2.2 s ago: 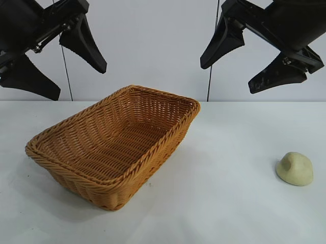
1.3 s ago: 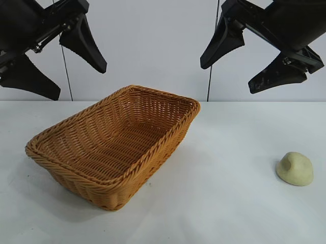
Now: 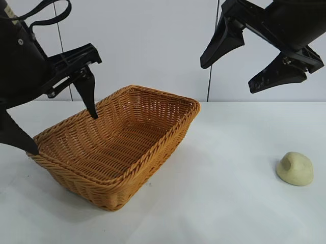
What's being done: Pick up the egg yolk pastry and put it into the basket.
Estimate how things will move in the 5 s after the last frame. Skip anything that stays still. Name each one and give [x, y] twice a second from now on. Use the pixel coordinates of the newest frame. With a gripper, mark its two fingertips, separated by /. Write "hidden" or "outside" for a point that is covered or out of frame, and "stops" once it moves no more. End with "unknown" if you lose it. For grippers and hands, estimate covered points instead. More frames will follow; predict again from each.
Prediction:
brown wicker basket: [113, 146] [113, 146] [113, 146] [113, 146] [113, 146] [115, 145] [126, 144] [138, 137] [146, 127] [153, 137] [144, 151]
left gripper: [37, 152]/[95, 118] [23, 153]/[77, 113] [21, 164]/[74, 125] [39, 186]/[88, 147] [53, 202]/[98, 163] [57, 196]/[92, 164] [70, 183]/[79, 166] [69, 163]/[77, 154] [64, 135]/[77, 134] [68, 129]/[83, 133] [63, 140]/[78, 145]

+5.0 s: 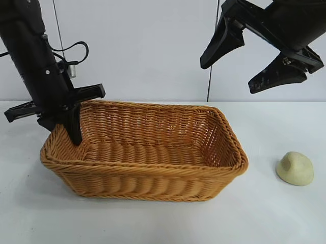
left gripper: [63, 140]/[78, 145] [60, 151]/[87, 152] [47, 140]/[96, 135] [26, 103]/[74, 100] [1, 88]/[34, 89] [0, 91]/[2, 91] outside outside outside outside outside
right gripper: [203, 67]/[251, 90] [203, 67]/[251, 90] [203, 67]/[251, 90] [203, 67]/[251, 90] [203, 67]/[251, 90] [203, 67]/[251, 90] [203, 67]/[251, 90] [203, 67]/[251, 90] [203, 67]/[251, 90] [230, 71]/[283, 84] [266, 91]/[314, 96]

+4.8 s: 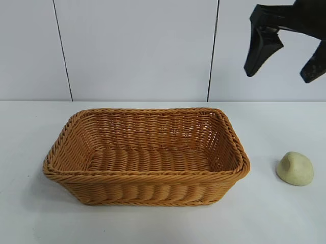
pale yellow egg yolk pastry: [295, 169] [295, 169] [295, 169] [296, 168] [299, 145] [261, 111] [222, 77] [169, 97] [156, 131] [145, 158] [144, 159]
right gripper: [249, 75]/[305, 80] [285, 109]/[325, 114] [273, 161]/[325, 164] [285, 169]/[313, 166] [293, 151]/[309, 144] [253, 117]/[270, 108] [214, 83]/[232, 73] [159, 103]/[181, 93] [142, 136]/[171, 128] [127, 165]/[167, 155] [147, 138]/[193, 130]

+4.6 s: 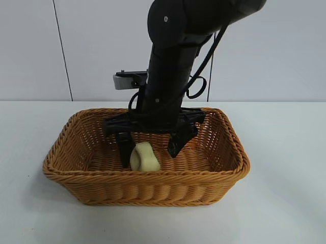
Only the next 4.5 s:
right gripper: [125, 167]/[173, 156] [156, 127]/[202, 120] [186, 88]/[230, 83] [244, 62]/[289, 61] [270, 61]/[315, 62] [297, 86]/[320, 88] [324, 111]/[325, 114] outside outside outside

